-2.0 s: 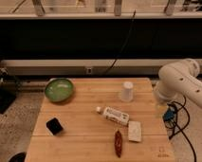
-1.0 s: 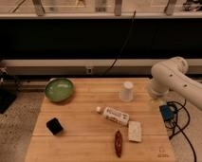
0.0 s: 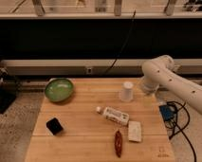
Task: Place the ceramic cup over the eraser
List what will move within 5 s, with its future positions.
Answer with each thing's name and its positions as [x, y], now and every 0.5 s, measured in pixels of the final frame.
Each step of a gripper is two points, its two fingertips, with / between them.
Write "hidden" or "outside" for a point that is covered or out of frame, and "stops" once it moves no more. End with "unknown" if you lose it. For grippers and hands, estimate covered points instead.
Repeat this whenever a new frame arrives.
white ceramic cup: [127, 92] [127, 92] [126, 92] [125, 92] [124, 91] [124, 91] [124, 91] [124, 91] [124, 91] [121, 90] [118, 88]
robot's right gripper: [145, 107]/[138, 89] [144, 106]/[135, 88] [144, 105]/[134, 88] [142, 104]/[132, 88] [139, 100]/[130, 85] [133, 97]/[125, 82] [128, 96]/[120, 81] [127, 94]/[120, 84] [125, 90]/[124, 88] [124, 88]/[123, 86] [123, 84]/[121, 82]

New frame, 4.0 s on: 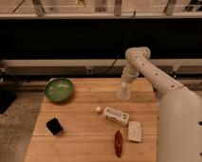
white ceramic cup: [124, 91] [121, 90] [118, 88] [115, 87] [112, 85] [108, 83] [105, 82] [102, 80] [99, 78] [94, 82] [89, 85]
robot's right gripper: [125, 90]/[124, 88] [124, 88]/[123, 86] [123, 84]/[121, 82] [119, 82]/[118, 80] [119, 82]/[117, 80] [115, 80]/[113, 79] [110, 78]/[108, 77] [106, 78]/[104, 77] [99, 78]/[97, 76] [91, 79]/[89, 77] [85, 80]/[82, 79]

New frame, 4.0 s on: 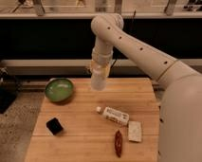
white ceramic cup: [99, 78] [94, 82] [89, 85] [85, 89] [80, 92] [75, 95] [70, 99] [66, 102] [61, 105] [56, 109] [51, 112]
robot's right gripper: [99, 78]/[97, 76] [91, 79]/[89, 77] [85, 80]/[82, 79] [79, 83]/[76, 82] [70, 88]/[67, 87] [65, 92]/[62, 92] [57, 100]/[54, 100] [54, 104]/[51, 104] [52, 106]/[49, 106] [52, 107]/[48, 108] [52, 108]/[48, 109]

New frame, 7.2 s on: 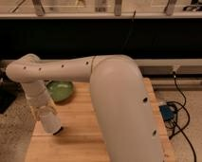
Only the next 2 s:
white ceramic cup: [50, 122] [54, 126] [55, 129] stops
robot's right gripper: [49, 119]/[46, 120] [52, 123]/[49, 124] [54, 126]/[51, 127] [55, 127]/[50, 129] [60, 124]/[42, 131]

